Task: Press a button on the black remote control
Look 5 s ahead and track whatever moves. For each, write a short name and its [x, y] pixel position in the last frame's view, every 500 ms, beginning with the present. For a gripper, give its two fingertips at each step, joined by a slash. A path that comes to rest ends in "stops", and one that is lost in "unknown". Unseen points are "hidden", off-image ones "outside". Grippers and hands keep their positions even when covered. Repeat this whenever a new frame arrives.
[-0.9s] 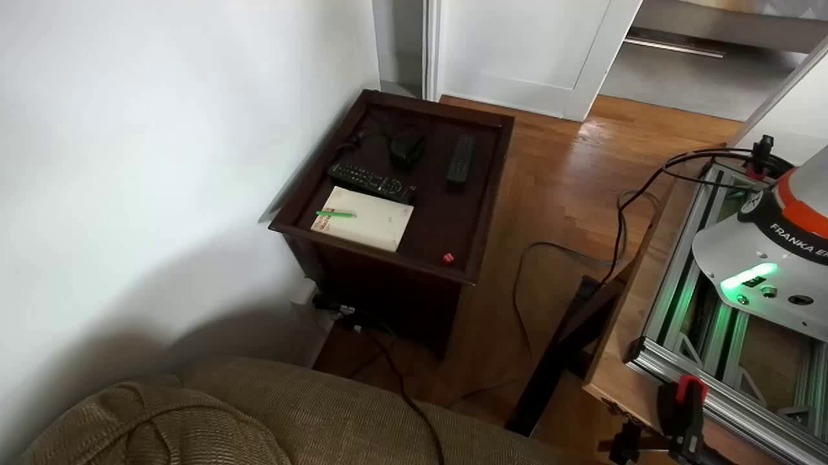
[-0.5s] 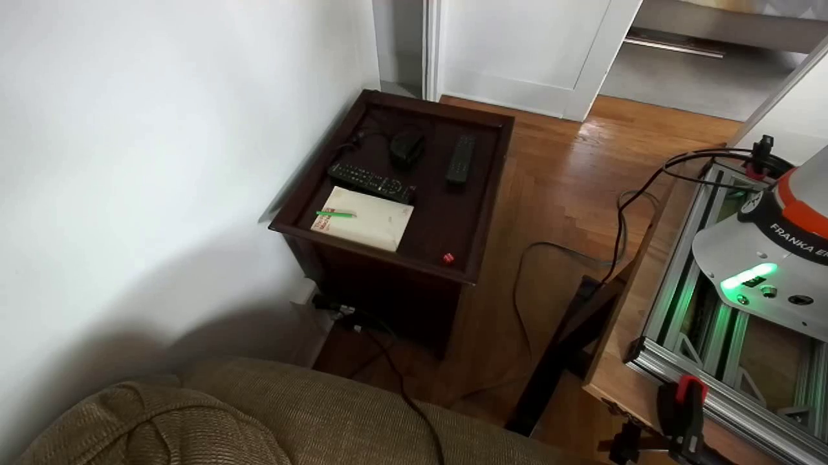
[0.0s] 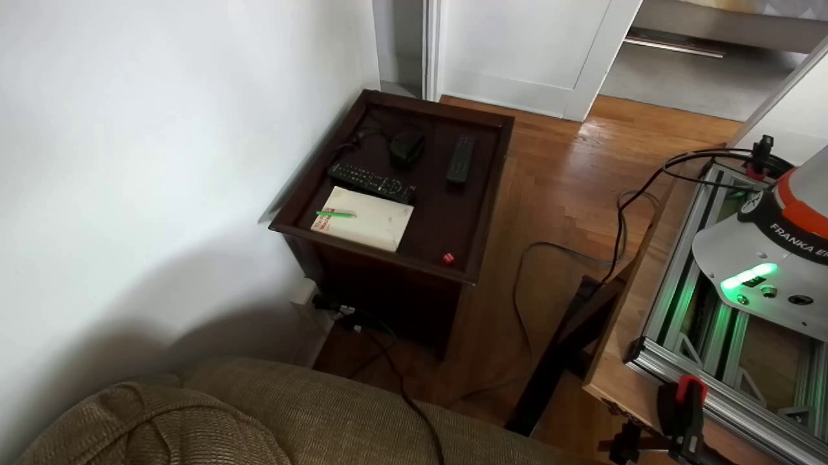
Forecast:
gripper: outside outside [490, 15]/[469, 32] [454, 80]/[438, 98] [446, 116]/[436, 136] [443, 117]/[432, 137] [425, 156]/[416, 174] [407, 166]/[404, 170] [411, 179]/[410, 179] stops

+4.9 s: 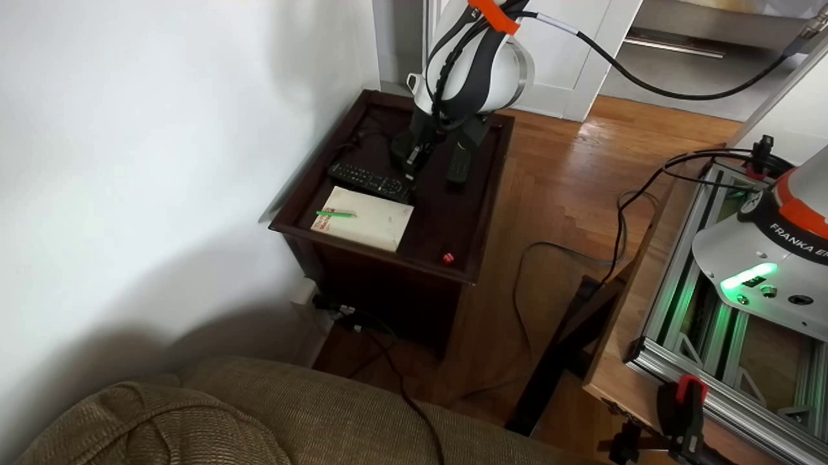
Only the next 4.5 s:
gripper: [409, 185]/[409, 185] [407, 185]/[407, 185] [407, 185]/[407, 185] [407, 186]/[407, 186] [407, 186]/[407, 186] [407, 187]/[407, 187] [408, 186]/[408, 186] [427, 166]/[426, 167] [482, 141]/[468, 155] [506, 82]/[474, 100]

